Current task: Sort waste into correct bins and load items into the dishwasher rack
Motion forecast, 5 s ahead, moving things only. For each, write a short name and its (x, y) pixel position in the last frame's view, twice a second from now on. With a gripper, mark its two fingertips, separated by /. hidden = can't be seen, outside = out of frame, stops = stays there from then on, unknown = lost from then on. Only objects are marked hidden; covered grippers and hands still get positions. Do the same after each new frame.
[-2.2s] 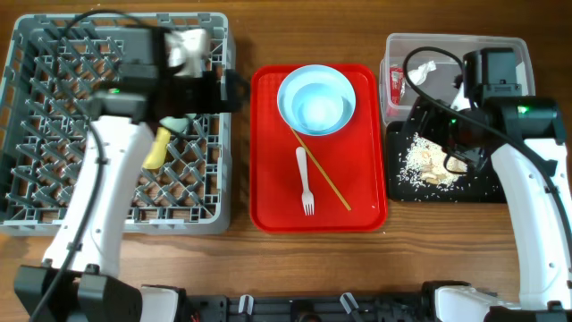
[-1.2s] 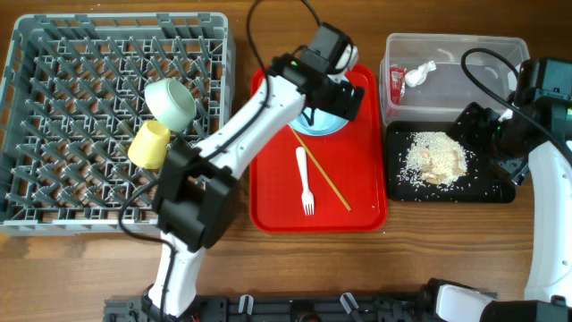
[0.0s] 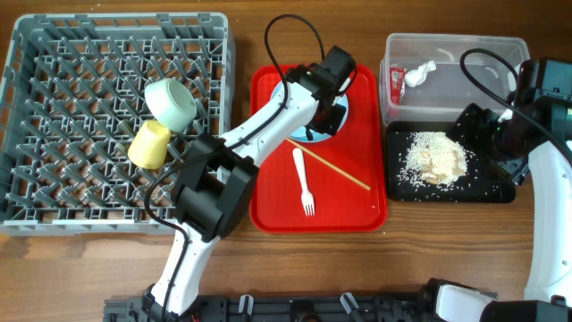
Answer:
small light blue bowl: (316, 107) (280, 80) (234, 54) (196, 41) (187, 47) (174, 54) (171, 61) (171, 61) hidden (171, 61) (171, 61)
robot's left gripper: (323, 124)/(323, 124) (323, 108)/(323, 108) (241, 37)/(241, 37) (196, 35)/(196, 35) (190, 36)/(190, 36) (150, 65)/(157, 46) (112, 72)/(120, 44) (172, 87)/(208, 63) (253, 123)/(301, 115) (276, 182)/(320, 171) (281, 198)/(321, 191)

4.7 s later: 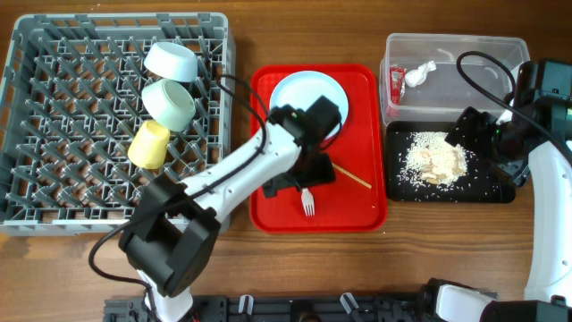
white plastic fork: (304, 182) (304, 182) (306, 182) (304, 182) (303, 182) (303, 182) (299, 182) (290, 178) (285, 176) stops
robot's left gripper: (278, 192)/(321, 184) (281, 198)/(321, 192) (292, 203)/(317, 201) (298, 203)/(311, 202) (299, 203)/(309, 202) (300, 203)/(309, 202) (296, 200)/(303, 199) (272, 165)/(283, 163) (265, 165)/(287, 160) (276, 181)/(297, 175) (280, 182)/(288, 180)

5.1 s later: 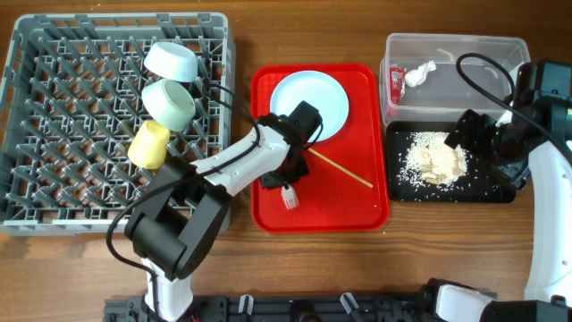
white plastic fork: (282, 176) (282, 176) (254, 135) (204, 116) hidden hidden (209, 136) stops
robot's left gripper: (282, 181)/(286, 180) (284, 180)/(285, 179) (251, 135)/(252, 134) (203, 118)/(204, 118) (195, 124)/(217, 122) (231, 129)/(256, 123) (298, 145)/(324, 138) (309, 164)/(333, 158) (309, 150)/(339, 143) (314, 156)/(343, 149) (310, 166)/(338, 160)

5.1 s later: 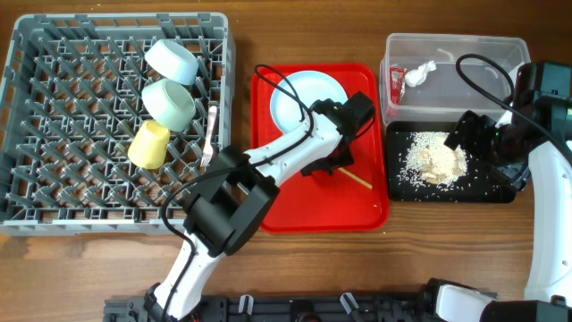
wooden chopstick: (326, 159) (313, 174) (308, 176) (299, 164) (282, 143) (242, 123) (197, 106) (197, 101) (210, 130) (214, 140) (214, 140)
robot's left gripper: (308, 168)/(336, 162) (312, 175)/(312, 175) (308, 179)/(308, 179) (299, 161)/(299, 161) (280, 139)/(280, 139) (250, 128)/(250, 128) (195, 95)/(195, 95) (196, 93)/(196, 93) (187, 92)/(214, 91) (241, 82)/(275, 86) (322, 88)/(359, 106)

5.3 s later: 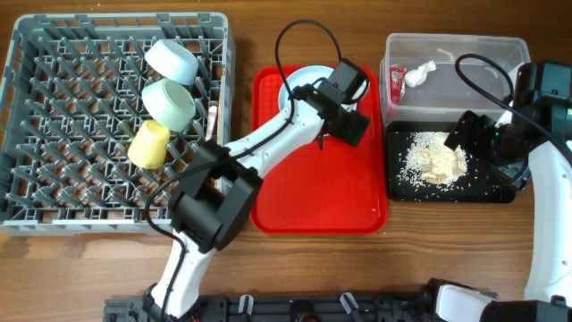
light blue plate: (317, 101) (300, 117) (288, 114) (280, 98) (236, 61) (218, 59) (216, 66) (217, 73) (217, 80) stops
robot's left gripper: (329, 116)/(359, 132) (329, 141)/(332, 142) (330, 140)/(330, 140) (329, 97)/(329, 97) (259, 50)/(259, 50) (224, 45)/(224, 45) (228, 55)/(228, 55) (201, 65)/(233, 50) (154, 101)/(197, 81) (142, 138)/(189, 118) (141, 152)/(192, 138)
robot's right gripper: (450, 144)/(495, 171) (450, 143)/(495, 171) (450, 143)/(495, 171) (450, 143)/(495, 171) (450, 143)/(495, 171) (450, 143)/(495, 171) (450, 143)/(495, 171) (450, 143)/(495, 170) (413, 108)/(457, 121) (380, 116)/(424, 121) (405, 149)/(455, 150)

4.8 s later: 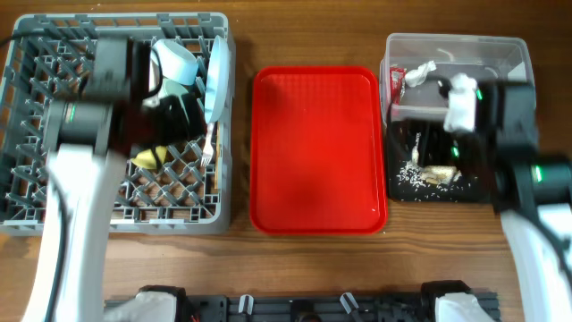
robot's left gripper: (149, 137)/(199, 120) (133, 190)/(184, 178) (133, 211)/(184, 200) (133, 216)/(184, 204) (134, 216)/(184, 204) (134, 216)/(184, 204) (134, 216)/(184, 204) (134, 216)/(184, 204) (134, 216)/(184, 204) (134, 216)/(184, 204) (127, 217)/(178, 203)
robot's right gripper: (394, 133)/(442, 136) (422, 162)/(477, 163) (424, 165)/(478, 166) (424, 167)/(479, 168) (426, 175)/(482, 172) (416, 157)/(468, 153) (399, 166)/(446, 161) stops

